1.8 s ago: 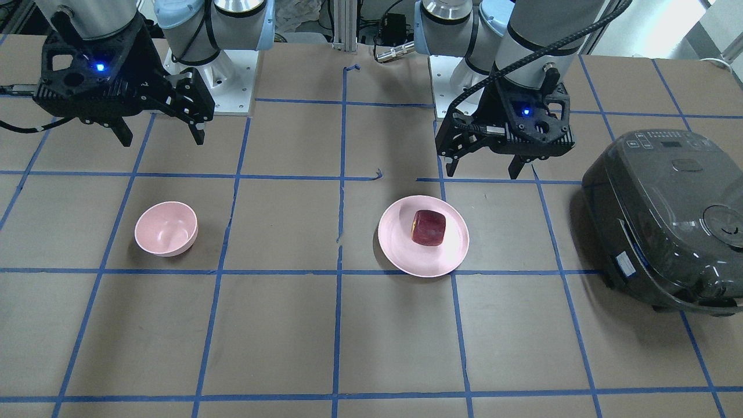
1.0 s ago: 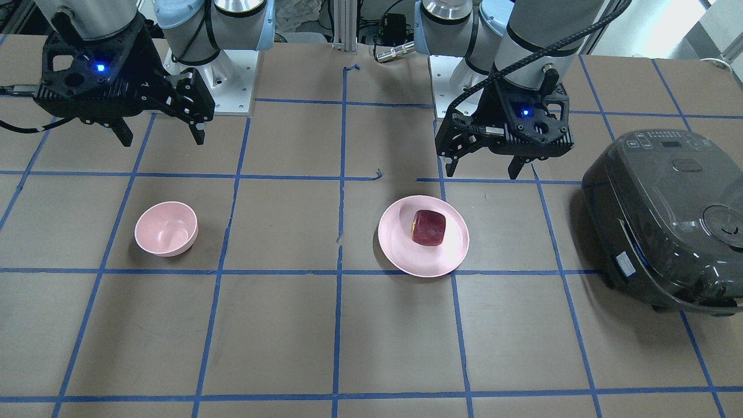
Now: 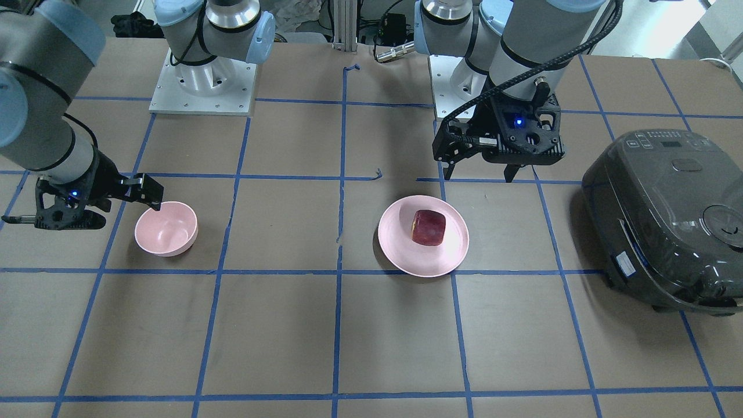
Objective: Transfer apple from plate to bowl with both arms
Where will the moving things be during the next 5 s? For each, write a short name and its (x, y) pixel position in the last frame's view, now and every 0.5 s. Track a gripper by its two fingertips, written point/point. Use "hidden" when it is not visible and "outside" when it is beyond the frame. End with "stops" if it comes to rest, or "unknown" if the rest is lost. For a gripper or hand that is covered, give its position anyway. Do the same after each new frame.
small pink bowl: (166, 229) (168, 230) (169, 231) (174, 232) (212, 232) (250, 231) (282, 231) stops
robot's left gripper: (504, 178)/(449, 177) (494, 182)/(442, 181) (482, 200)/(434, 199) (468, 215)/(424, 214) (460, 220)/(418, 219) (452, 223)/(411, 220) (448, 226)/(407, 223) (445, 227)/(404, 225) stops
robot's right gripper: (157, 206)/(111, 207) (156, 227)/(121, 229) (152, 231)/(141, 232) (150, 236)/(148, 236) (207, 238)/(205, 238) (257, 230)/(256, 230) (256, 230)/(229, 230) (241, 182)/(187, 180) (229, 164)/(168, 163) stops

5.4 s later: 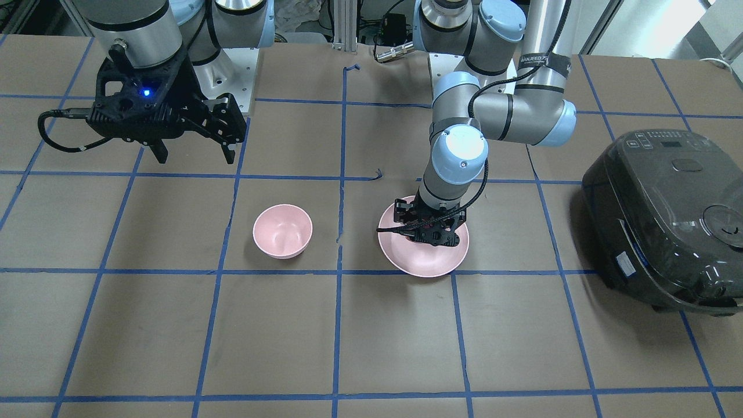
dark red apple: hidden hidden (354, 227) (314, 223) (289, 227) (286, 233) stops
robot's left gripper: (436, 230)/(408, 227) (423, 233)/(393, 231) (367, 223)/(336, 224) (325, 216)/(294, 216) (304, 226)/(273, 226) (301, 234)/(270, 235) (301, 239)/(271, 241) (305, 241)/(263, 243) (310, 242)/(266, 242) (364, 249)/(320, 246) (438, 226)/(392, 221)

